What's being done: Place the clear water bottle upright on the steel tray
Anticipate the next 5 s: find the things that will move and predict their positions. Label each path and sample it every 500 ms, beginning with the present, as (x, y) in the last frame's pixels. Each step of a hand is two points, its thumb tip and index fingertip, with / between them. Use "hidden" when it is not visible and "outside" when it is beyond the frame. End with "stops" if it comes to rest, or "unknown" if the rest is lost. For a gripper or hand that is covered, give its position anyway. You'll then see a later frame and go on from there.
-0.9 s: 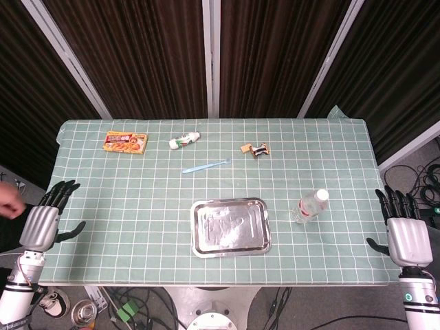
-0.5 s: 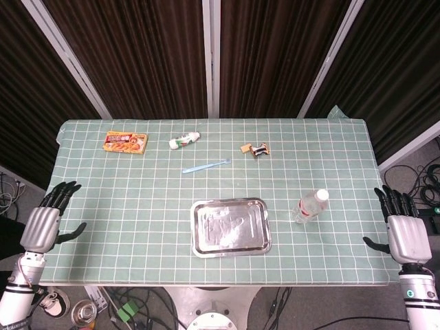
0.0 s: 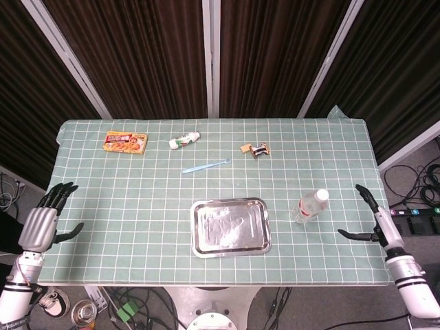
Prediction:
clear water bottle: (309, 207) (308, 208) (299, 198) (282, 182) (275, 190) (288, 194) (270, 194) (273, 192) (298, 187) (266, 201) (242, 216)
left robot hand: (83, 223)/(78, 186) (78, 221)/(72, 184) (79, 220)/(72, 182) (81, 221)/(76, 184) (80, 222)/(74, 185) (78, 222)/(71, 185) (79, 223)/(73, 185) (79, 224)/(73, 186) (80, 224)/(74, 187) (78, 224)/(72, 187) (75, 224)/(68, 187)
right robot hand: (338, 230)/(356, 186) (297, 223)/(300, 184) (284, 209)/(286, 195) (265, 193)/(266, 178) (259, 200)/(260, 186) (272, 202)/(273, 190) (255, 205)/(256, 193) (258, 203)/(259, 191) (280, 196)/(283, 184) (251, 209)/(253, 197) (229, 227)/(228, 212)

